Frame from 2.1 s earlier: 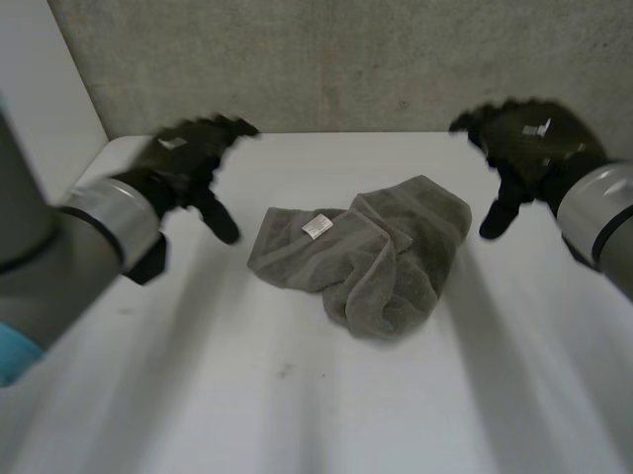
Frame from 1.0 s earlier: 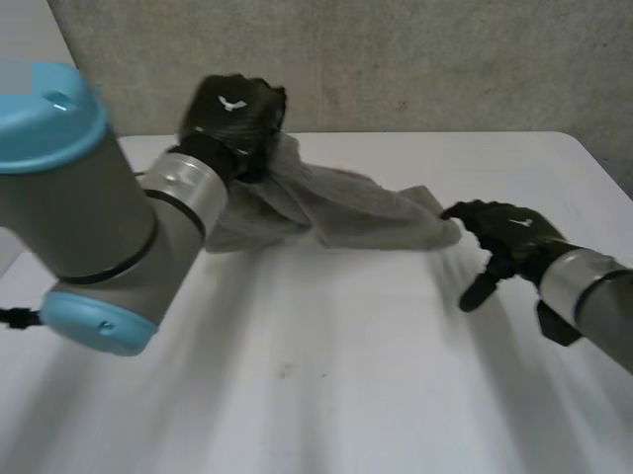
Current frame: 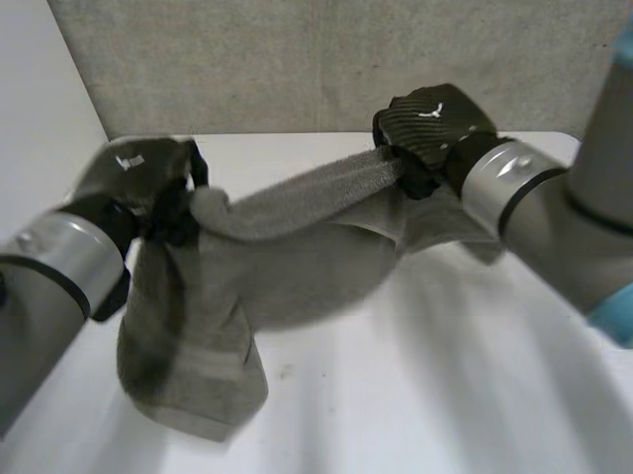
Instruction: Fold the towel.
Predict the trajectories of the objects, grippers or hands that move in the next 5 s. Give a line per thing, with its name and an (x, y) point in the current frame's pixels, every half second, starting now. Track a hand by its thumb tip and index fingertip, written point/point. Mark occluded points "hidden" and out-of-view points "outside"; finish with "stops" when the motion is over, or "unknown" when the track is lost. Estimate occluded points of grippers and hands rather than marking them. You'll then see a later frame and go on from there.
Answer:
gray towel: (269, 266) (333, 311) (325, 316) (311, 307) (294, 299) (297, 253) (305, 199) (312, 171) (315, 243) (330, 269) (329, 271)
left robot hand: (186, 233)/(201, 197) (238, 290)/(249, 259) (245, 277)/(251, 250) (236, 261)/(242, 236) (222, 246)/(232, 218) (214, 186)/(223, 157) (207, 115)/(216, 86) (203, 104)/(210, 75) (208, 292)/(216, 251) (213, 307)/(235, 221) (222, 280)/(270, 229)
right robot hand: (410, 189)/(380, 152) (431, 241)/(404, 212) (450, 257)/(423, 212) (442, 268)/(416, 214) (379, 283)/(368, 245) (400, 219)/(388, 187) (442, 137)/(427, 106) (468, 108)/(451, 79) (450, 264)/(433, 240) (478, 299)/(461, 279) (478, 306)/(459, 289)

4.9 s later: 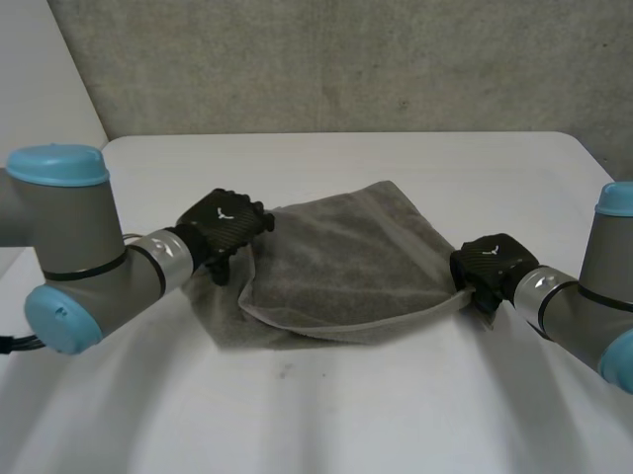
gray towel: (328, 271) (329, 271) (325, 266) (354, 150) (310, 155) (261, 192) (234, 220) (223, 243) (221, 261) (263, 303) (272, 347)
left robot hand: (222, 281)/(271, 227) (222, 276)/(264, 235) (207, 241)/(238, 208) (86, 67)/(107, 46) (78, 14)/(94, 3) (101, 51)/(118, 41) (121, 165)/(142, 143) (141, 183)/(161, 166) (143, 177)/(162, 163) (122, 198)/(139, 182) (118, 226)/(138, 210)
right robot hand: (478, 305)/(459, 287) (478, 311)/(458, 296) (478, 298)/(463, 279) (586, 64)/(568, 55) (587, 7)/(567, 0) (537, 55)/(512, 27) (460, 174)/(424, 94) (326, 269)/(281, 189) (299, 266)/(269, 232) (373, 337)/(328, 290) (374, 302)/(320, 225)

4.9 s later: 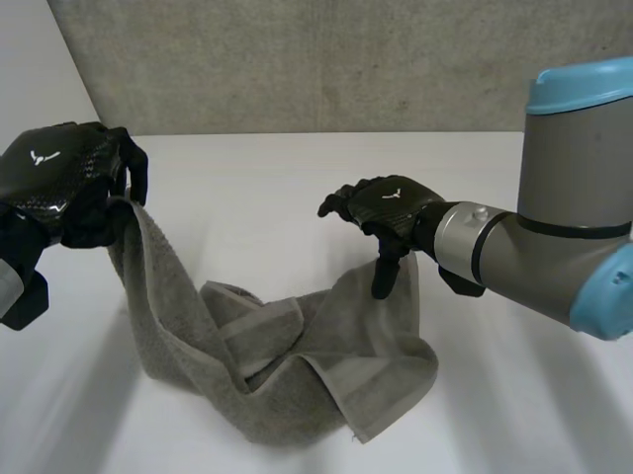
gray towel: (273, 347) (270, 350) (267, 353) (271, 354) (281, 326) (305, 211) (317, 161) (320, 200) (321, 229) (321, 230) (313, 215)
left robot hand: (118, 222)/(137, 206) (121, 241)/(140, 225) (125, 259)/(143, 243) (123, 261)/(139, 246) (116, 245)/(132, 228) (119, 129)/(135, 111) (142, 150)/(157, 131) (154, 240)/(168, 218) (141, 256)/(154, 235) (129, 246)/(142, 227) (113, 213)/(127, 195)
right robot hand: (379, 294)/(320, 213) (355, 332)/(317, 269) (331, 369)/(314, 326) (363, 372)/(342, 334) (426, 321)/(396, 285) (476, 160)/(450, 124) (479, 156)/(455, 123) (474, 249)/(452, 224) (469, 291)/(457, 263) (467, 300)/(459, 276) (514, 194)/(500, 181)

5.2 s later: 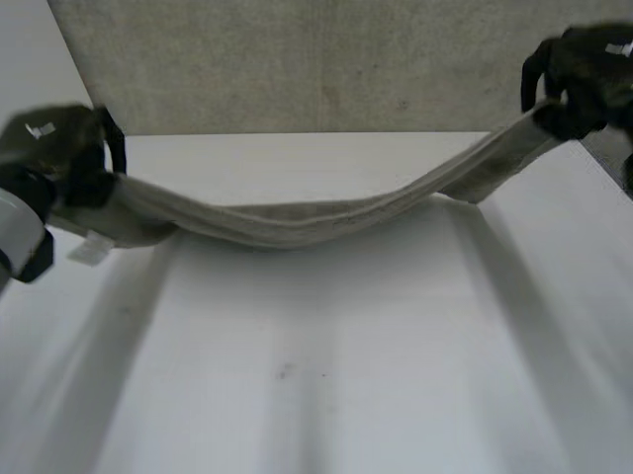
gray towel: (307, 205) (326, 303) (327, 275) (327, 246) (328, 232) (328, 235) (328, 237) (328, 236) (337, 268) (349, 297) (350, 284)
left robot hand: (104, 193)/(120, 174) (130, 252)/(147, 239) (143, 266)/(161, 245) (157, 279)/(174, 251) (164, 291)/(181, 255) (164, 302)/(183, 261) (164, 313)/(184, 268) (155, 305)/(171, 275) (136, 341)/(156, 315) (129, 345)/(154, 318) (152, 283)/(173, 259)
right robot hand: (543, 120)/(527, 111) (533, 233)/(507, 218) (525, 251)/(502, 236) (517, 269)/(497, 254) (516, 279)/(498, 265) (518, 283)/(500, 269) (519, 287)/(501, 274) (521, 286)/(503, 272) (560, 324)/(538, 315) (587, 325)/(560, 316) (546, 255)/(525, 239)

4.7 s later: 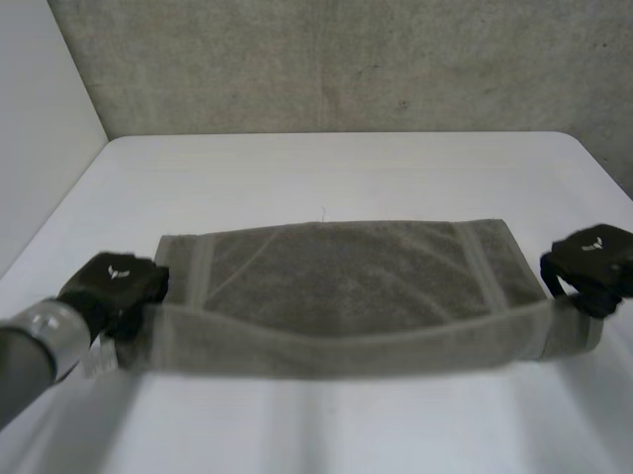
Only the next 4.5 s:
gray towel: (353, 302) (348, 273) (343, 267) (343, 267) (343, 267) (347, 268) (394, 275) (456, 284) (420, 285) (392, 285)
left robot hand: (132, 331)/(157, 303) (166, 252)/(183, 229) (184, 250)/(203, 188) (166, 274)/(189, 191) (173, 289)/(192, 204) (178, 301)/(194, 215) (177, 301)/(193, 214) (178, 300)/(194, 212) (180, 303)/(197, 215) (182, 306)/(200, 217)
right robot hand: (587, 308)/(559, 296) (518, 220)/(502, 201) (501, 217)/(476, 150) (538, 255)/(513, 192) (536, 275)/(514, 235) (541, 289)/(523, 268) (585, 260)/(570, 237) (614, 223)/(603, 188) (533, 275)/(510, 216) (468, 316)/(436, 238)

